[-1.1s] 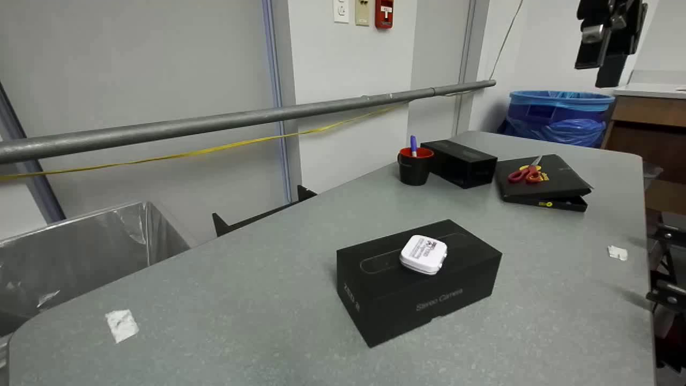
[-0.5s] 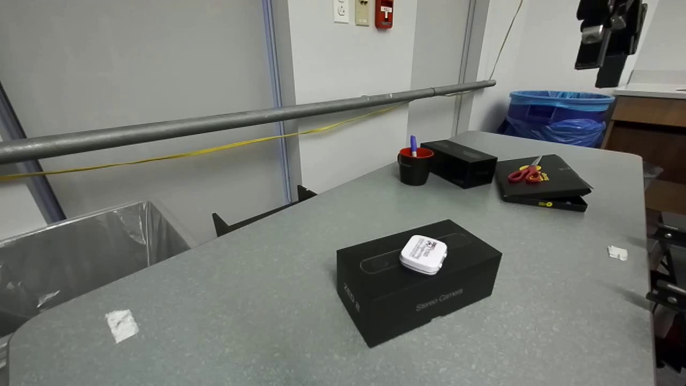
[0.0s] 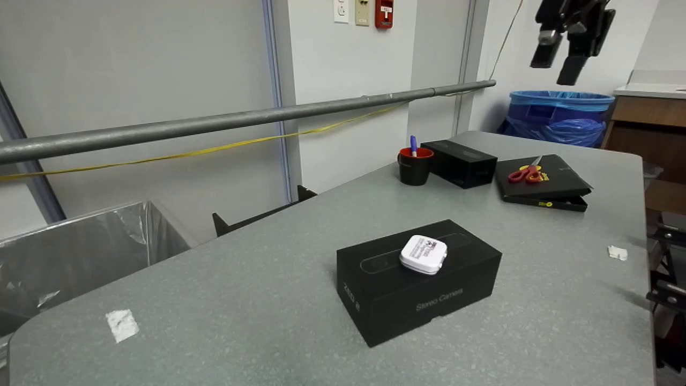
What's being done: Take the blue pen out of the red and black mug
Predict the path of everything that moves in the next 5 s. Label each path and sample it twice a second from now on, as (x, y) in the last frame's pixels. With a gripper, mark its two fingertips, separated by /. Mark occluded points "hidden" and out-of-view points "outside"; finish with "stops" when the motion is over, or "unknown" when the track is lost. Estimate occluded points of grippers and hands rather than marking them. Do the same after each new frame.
blue-capped marker pen: (414, 159) (414, 159) (414, 159) (414, 159) (414, 159) (414, 159) (414, 159) (414, 159) (413, 159) (409, 154) (406, 138)
gripper: (565, 83)/(540, 67) (509, 77)/(479, 64) (506, 78)/(476, 67) (475, 105)/(444, 99) (465, 102)/(435, 99) (458, 104)/(429, 100) (427, 120)/(397, 115) (419, 138)/(390, 135) (412, 146)/(394, 145) (406, 144)/(403, 144) (403, 117)/(401, 117)

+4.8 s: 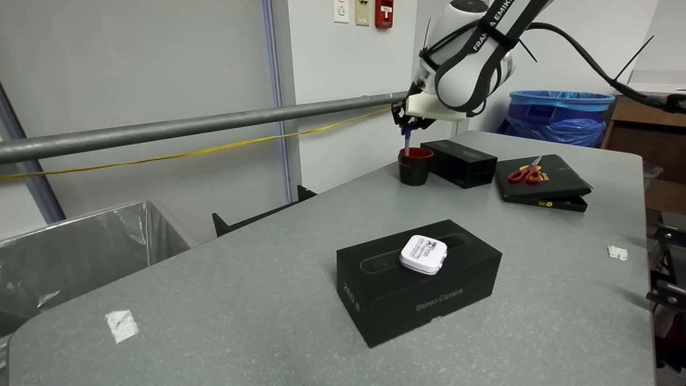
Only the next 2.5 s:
blue-capped marker pen: (407, 147) (404, 125) (438, 171) (459, 198) (446, 211) (448, 210)
gripper: (405, 133)/(402, 133) (397, 108)/(395, 108) (412, 162)/(409, 162) (438, 186)/(435, 187) (433, 184)/(424, 188) (436, 171)/(411, 180)

